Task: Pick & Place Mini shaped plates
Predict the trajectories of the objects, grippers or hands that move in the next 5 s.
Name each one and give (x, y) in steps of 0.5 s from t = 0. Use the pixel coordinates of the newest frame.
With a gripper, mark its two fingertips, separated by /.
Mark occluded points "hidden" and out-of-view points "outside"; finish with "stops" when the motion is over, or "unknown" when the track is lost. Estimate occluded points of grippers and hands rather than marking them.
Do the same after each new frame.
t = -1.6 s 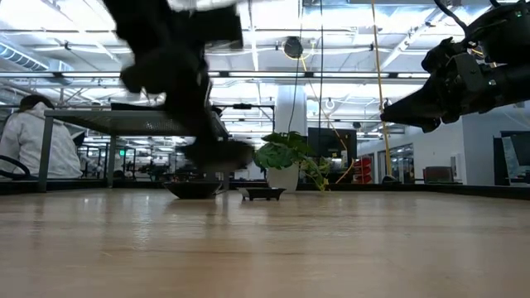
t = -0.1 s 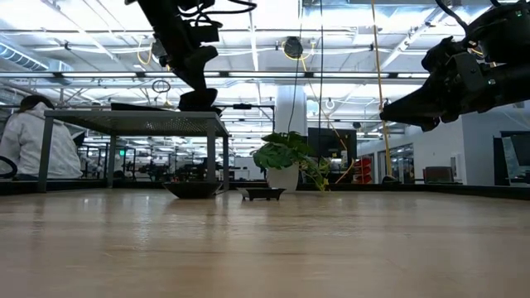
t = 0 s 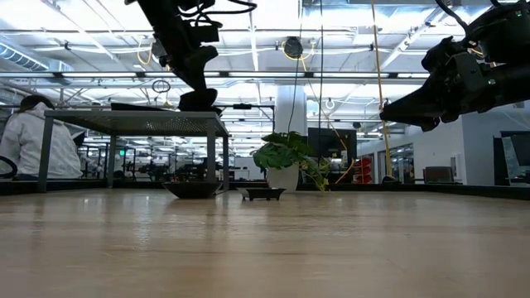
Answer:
small black round dish: (192, 190) (192, 190) (192, 190) (192, 190) (195, 190) (197, 190) (207, 180) (239, 105) (228, 56) (208, 94) (200, 105)
robot's left gripper: (206, 95)/(207, 95) (211, 86)/(217, 86) (207, 90)/(203, 82) (197, 141)/(198, 139) (185, 167)/(184, 170) (194, 188)/(193, 198) (198, 192)/(198, 192) (255, 77)/(255, 77) (230, 50)/(230, 50) (207, 97)/(208, 97) (204, 100)/(206, 101)

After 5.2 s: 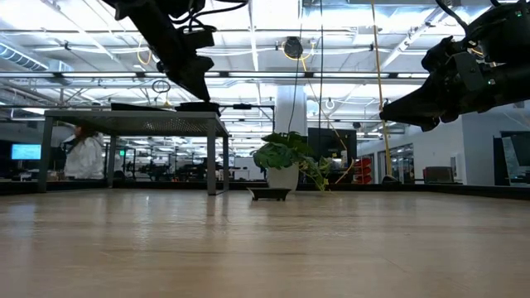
black footed square dish: (269, 194) (269, 194) (269, 194) (269, 194) (269, 194) (268, 176) (264, 88) (191, 97) (185, 108) stops
robot's left gripper: (204, 98)/(209, 100) (226, 68)/(234, 65) (254, 74)/(257, 62) (263, 172)/(266, 181) (267, 191)/(271, 199) (272, 188)/(272, 190) (270, 84)/(270, 84) (201, 61)/(202, 62) (190, 84)/(191, 84) (179, 90)/(185, 91) (175, 106)/(188, 105)
robot's right gripper: (383, 109)/(381, 114) (383, 109)/(381, 114) (380, 99)/(379, 104) (378, 88)/(377, 95) (378, 88)/(377, 95) (378, 89)/(377, 95) (379, 97)/(378, 103) stops

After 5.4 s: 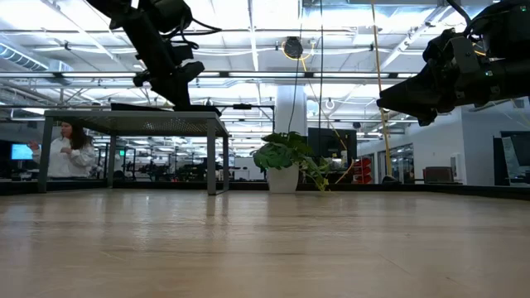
black footed square dish: (185, 108) (184, 98) (183, 89) (163, 98) (158, 101) (158, 102) (155, 105) stops
robot's left gripper: (185, 107)/(191, 107) (191, 104)/(191, 104) (186, 79)/(187, 79) (162, 85)/(162, 85) (162, 87)/(162, 87) (160, 88)/(161, 88) (164, 97)/(164, 97) (157, 94)/(160, 95) (185, 80)/(194, 77) (218, 52)/(223, 39) (243, 53)/(248, 33)
robot's right gripper: (379, 95)/(378, 101) (379, 95)/(377, 101) (379, 95)/(377, 101) (379, 95)/(377, 101) (379, 95)/(377, 101) (379, 95)/(377, 101) (379, 95)/(377, 101) (379, 95)/(377, 101) (377, 80)/(375, 87) (382, 91)/(378, 100) (467, 109)/(441, 127)

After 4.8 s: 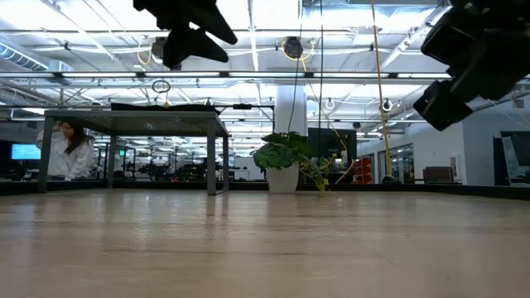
black footed square dish: hidden hidden hidden hidden (387, 180) (233, 190) (210, 196) (210, 196) (210, 196) (211, 194) (220, 124)
robot's left gripper: (229, 59)/(234, 43) (259, 40)/(264, 14) (261, 23)/outside (259, 18)/outside (259, 18)/outside (250, 11)/outside (207, 72)/(205, 50) (212, 138)/(200, 144) (217, 201)/(212, 211) (217, 206)/(217, 206) (247, 117)/(247, 117)
robot's right gripper: (438, 84)/(418, 104) outside/(488, 169) outside outside (367, 155)/(367, 155) (214, 176)/(214, 176) (216, 176)/(219, 176) (316, 128)/(312, 131) (397, 95)/(388, 107) (408, 100)/(399, 112) (408, 100)/(399, 112)

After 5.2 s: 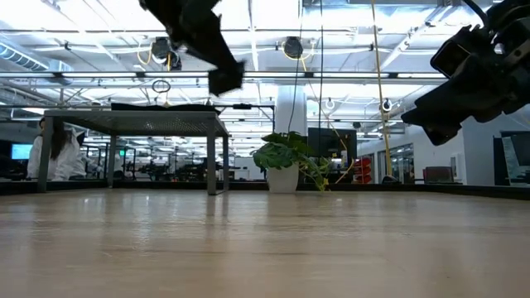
black footed square dish: (226, 79) (168, 80) (159, 99) (155, 103) (152, 106) stops
black shallow oval dish: hidden hidden hidden hidden hidden hidden hidden hidden hidden (503, 184) (366, 180)
robot's left gripper: (239, 73)/(239, 73) (182, 74)/(182, 74) (173, 95)/(174, 96) (167, 103)/(169, 104) (165, 102)/(174, 104) (209, 78)/(218, 70) (218, 58)/(226, 45) (219, 44)/(227, 29) (218, 38)/(225, 22) (216, 29)/(222, 11) (224, 11)/outside
robot's right gripper: (407, 97)/(398, 110) (407, 96)/(397, 107) (407, 96)/(397, 107) (407, 95)/(396, 105) (406, 93)/(396, 104) (422, 102)/(409, 112) outside outside outside outside (334, 168)/(334, 168)

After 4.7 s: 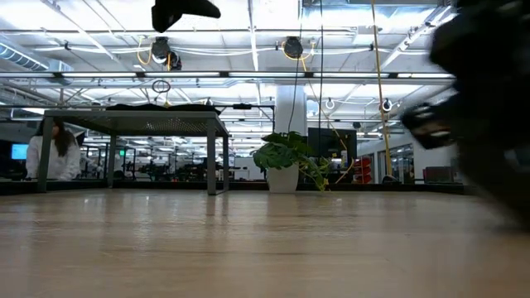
black shallow oval dish: (503, 184) (274, 177) (224, 187) (226, 191) (226, 191) (226, 191) (227, 191) (243, 167) (252, 109) (218, 86) (195, 103)
robot's left gripper: (222, 16)/outside (224, 11)/outside (223, 12)/outside (202, 38)/(203, 24) (196, 100)/(191, 98) (216, 169)/(204, 178) (224, 194)/(215, 206) (237, 186)/(236, 187) (278, 87)/(278, 87) (229, 81)/(230, 82) (209, 103)/(209, 103)
robot's right gripper: (469, 159)/(469, 159) (280, 173)/(279, 173) (233, 177)/(234, 178) (241, 155)/(243, 158) (327, 117)/(324, 121) (385, 84)/(379, 92) (389, 87)/(382, 95) (390, 95)/(384, 103) (391, 98)/(385, 105) stops

